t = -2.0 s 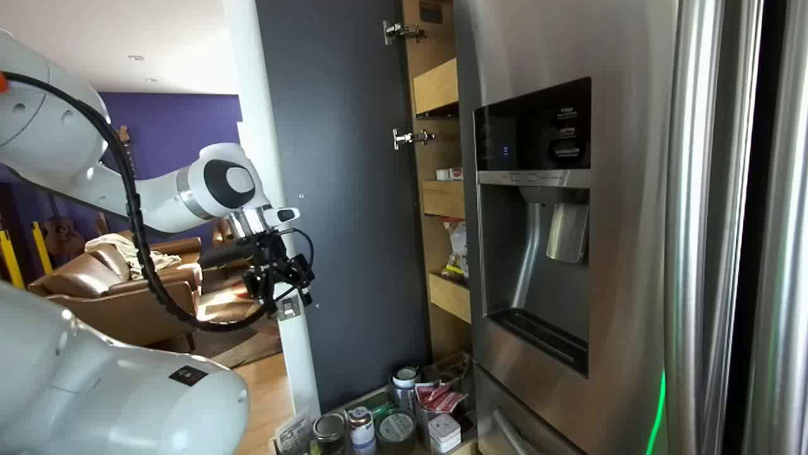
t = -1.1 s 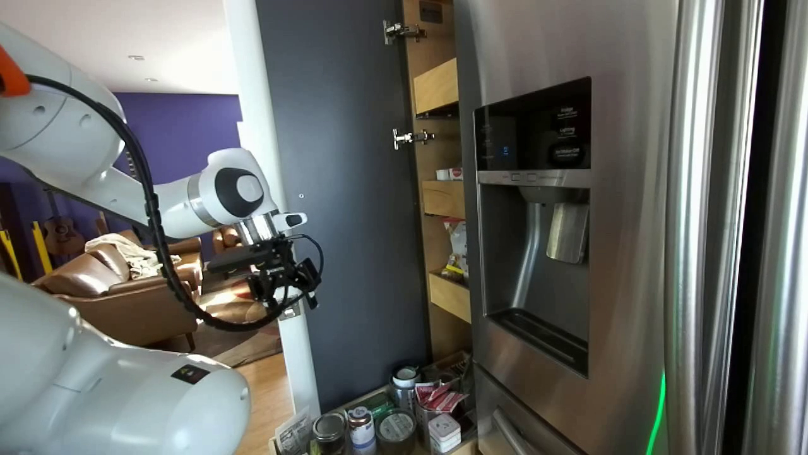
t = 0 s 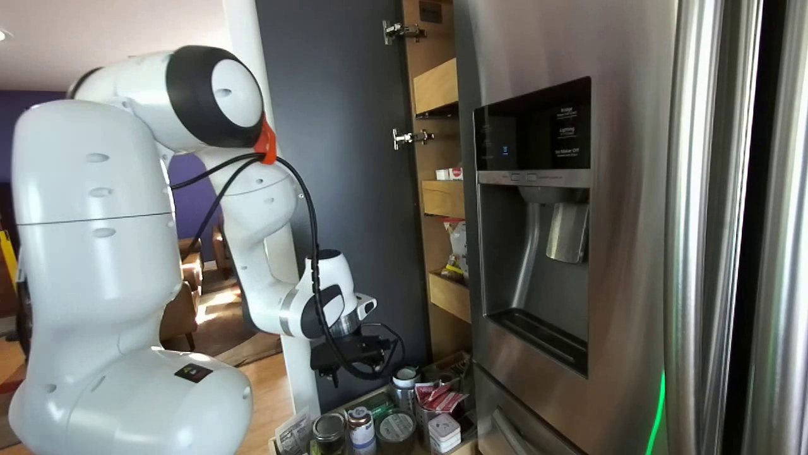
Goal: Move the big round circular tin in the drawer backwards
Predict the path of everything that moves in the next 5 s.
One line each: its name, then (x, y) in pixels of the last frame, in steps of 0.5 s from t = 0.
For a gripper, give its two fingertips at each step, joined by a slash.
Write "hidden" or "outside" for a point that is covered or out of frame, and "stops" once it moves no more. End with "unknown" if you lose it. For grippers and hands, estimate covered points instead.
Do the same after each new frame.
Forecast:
gripper: (373, 376)/(338, 384) (368, 406)/(332, 413) (368, 404)/(331, 411) (383, 423)/(346, 424) (397, 441)/(365, 429) (398, 449)/(368, 432) (403, 454)/(381, 430) outside/(391, 431) outside/(396, 432) (403, 450)/(395, 435) (402, 445)/(400, 442)

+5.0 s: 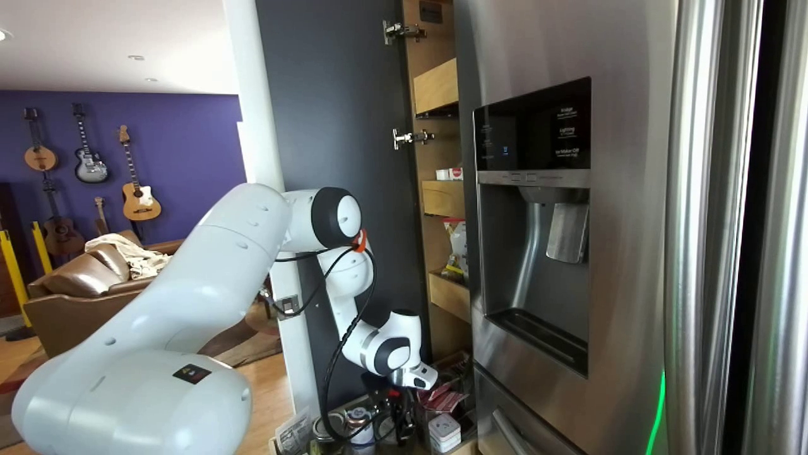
big round tin: (396, 434) (390, 439) (382, 443) (380, 445) (375, 447) stops
wooden drawer with tins and jars: (383, 427) (377, 430) (371, 432) stops
gripper: (402, 445)/(400, 442) outside/(396, 453) outside outside outside outside outside outside outside (382, 427)/(348, 419) (387, 413)/(360, 400)

